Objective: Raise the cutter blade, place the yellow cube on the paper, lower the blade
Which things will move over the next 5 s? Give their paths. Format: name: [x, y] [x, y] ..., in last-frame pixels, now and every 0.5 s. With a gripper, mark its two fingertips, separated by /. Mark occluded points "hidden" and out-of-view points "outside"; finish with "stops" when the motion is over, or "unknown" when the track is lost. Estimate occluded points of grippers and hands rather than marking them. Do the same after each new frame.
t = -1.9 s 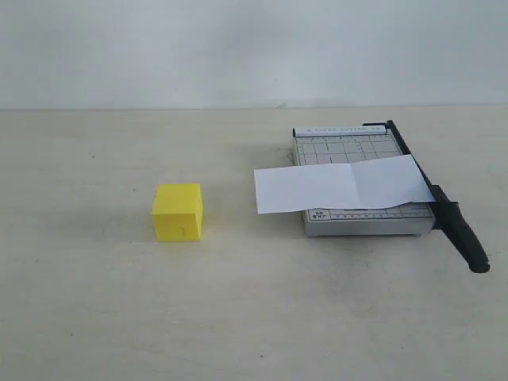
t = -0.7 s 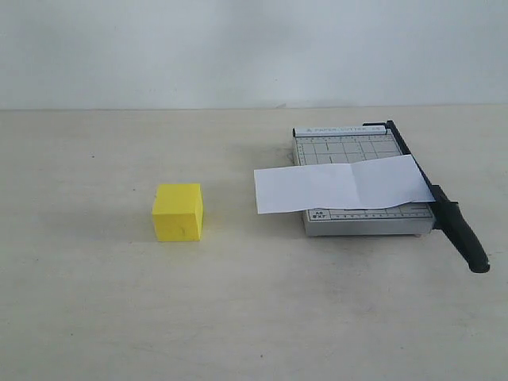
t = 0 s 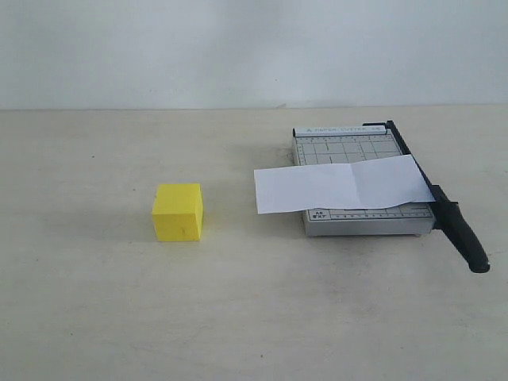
black cutter blade with handle: [441, 200] [441, 200] [441, 200] [441, 200] [441, 200] [441, 200] [441, 200] [441, 200] [441, 200] [443, 195] [446, 187]
robot's right gripper: outside outside outside outside [485, 156]/outside [454, 200]/outside [440, 223]/[489, 223] [435, 239]/[483, 238] [446, 245]/[465, 245] [447, 243]/[466, 244] [451, 220]/[471, 220]

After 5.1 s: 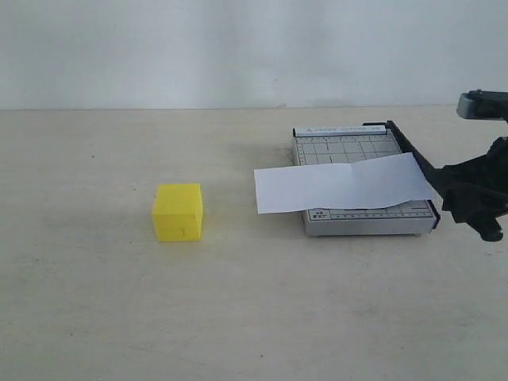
black cutter blade with handle: [447, 184] [452, 153] [453, 144] stops
robot's left gripper: outside outside outside outside outside [32, 171]/[69, 220] [119, 108]/[141, 150] [124, 46]/[155, 92] [215, 135]/[229, 170] [264, 149]/[266, 152] [277, 155]/[278, 157]
robot's right gripper: [454, 212]/[473, 212] [460, 156]/[480, 156] [459, 141]/[485, 140] [443, 126]/[490, 124] outside outside [435, 182]/[435, 181] [504, 191]/[505, 191] outside [496, 192]/[497, 192] [495, 192]/[496, 192]

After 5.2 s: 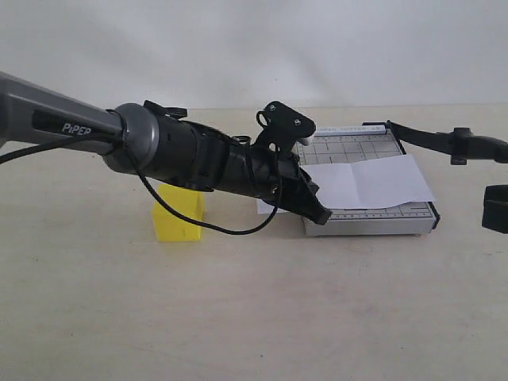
white paper strip: [343, 186] [343, 185] [344, 184] [344, 184] [344, 184] [352, 186] [361, 188] [366, 187] stops
robot's left gripper: [276, 168]/[277, 170] [286, 157]/[286, 160] [302, 166]/[303, 168] [323, 151]/[324, 154] [279, 144]/[280, 147] [285, 162]/[286, 164] [301, 163]/[302, 166] [278, 102]/[279, 105] [151, 119]/[163, 141] [82, 86]/[131, 129] [112, 100]/[161, 134]
robot's right gripper: [495, 192]/[496, 192] [497, 191]/[498, 191] [502, 190]/[502, 190] [504, 190]/[504, 190] [504, 190]/[504, 190] [503, 190]/[503, 190] [503, 190]/[503, 190] [503, 190]/[503, 190] [492, 193]/[493, 193] [480, 198]/[481, 198] [473, 201]/[473, 201]

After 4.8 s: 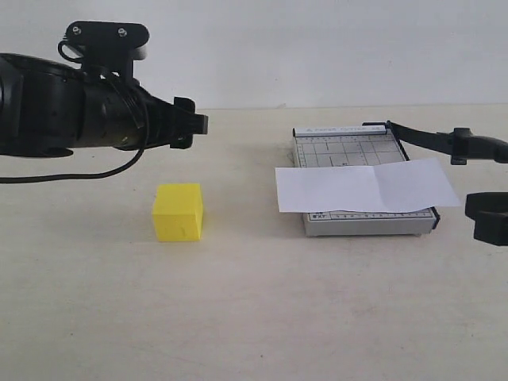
yellow cube: [178, 212] [178, 212] [178, 212] [178, 212] [178, 212] [176, 211] [210, 171] [307, 92] [319, 148] [330, 160] [338, 167]
robot's left gripper: [99, 98]/[150, 133] [128, 106]/[176, 139] [132, 126]/[182, 158] [120, 147]/[166, 183] [126, 173]/[169, 208] [134, 181]/[166, 207] [164, 134]/[195, 165] [245, 49]/[276, 88] [265, 101]/[291, 138] [277, 115]/[301, 149] [286, 126]/[309, 159]
robot's right gripper: [476, 200]/[476, 200] [467, 203]/[468, 203] [461, 206]/[461, 206] [460, 207]/[461, 207] [461, 207]/[461, 207] [462, 206]/[462, 206] [463, 206]/[463, 206] [463, 206]/[463, 206] [465, 205]/[466, 205] [470, 204]/[471, 204] [472, 203]/[472, 203]

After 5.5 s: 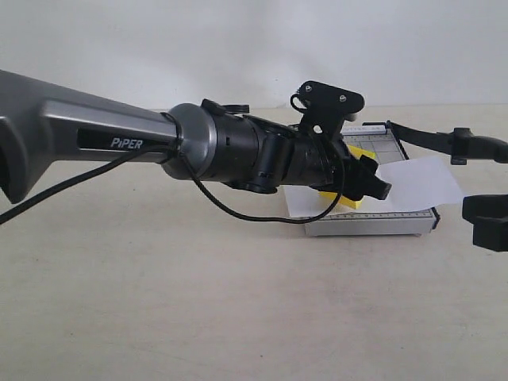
robot's left gripper: [295, 128]/[318, 162] [293, 125]/[316, 159] [289, 125]/[314, 158] [295, 90]/[322, 125] outside/[285, 32] [29, 25]/[97, 89] [52, 190]/[95, 249] [16, 239]/[60, 300] [21, 244]/[62, 308] [25, 248]/[64, 312] [30, 251]/[67, 318]
robot's right gripper: [472, 203]/[473, 203] [473, 203]/[473, 203] [473, 203]/[473, 203] [472, 203]/[473, 203] [472, 203]/[473, 203] [472, 203]/[473, 203] [467, 85]/[506, 80] [466, 65]/outside [454, 55]/outside [500, 32]/outside [474, 81]/outside

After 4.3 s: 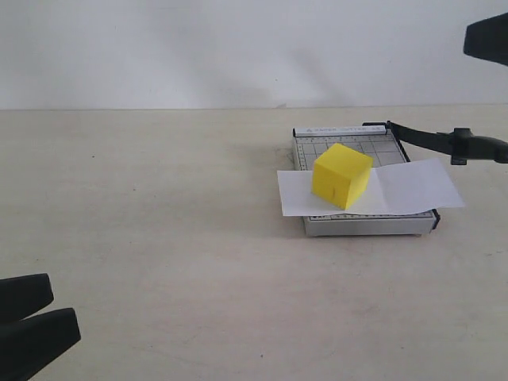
black cutter blade with handle: [453, 144] [453, 144] [453, 144] [453, 144] [453, 144] [453, 144] [453, 144] [453, 144] [453, 154] [451, 179] [448, 193]
robot's left gripper: [22, 246]/[62, 309] [28, 250]/[66, 317] [31, 252]/[68, 320] stops
robot's right gripper: [483, 34]/outside [497, 28]/outside [456, 118]/outside [477, 127]/outside [469, 141]/outside [467, 145]/outside [478, 145]/outside [484, 145]/[504, 145] [483, 171]/[503, 172] [486, 215]/[506, 216] [489, 240]/outside

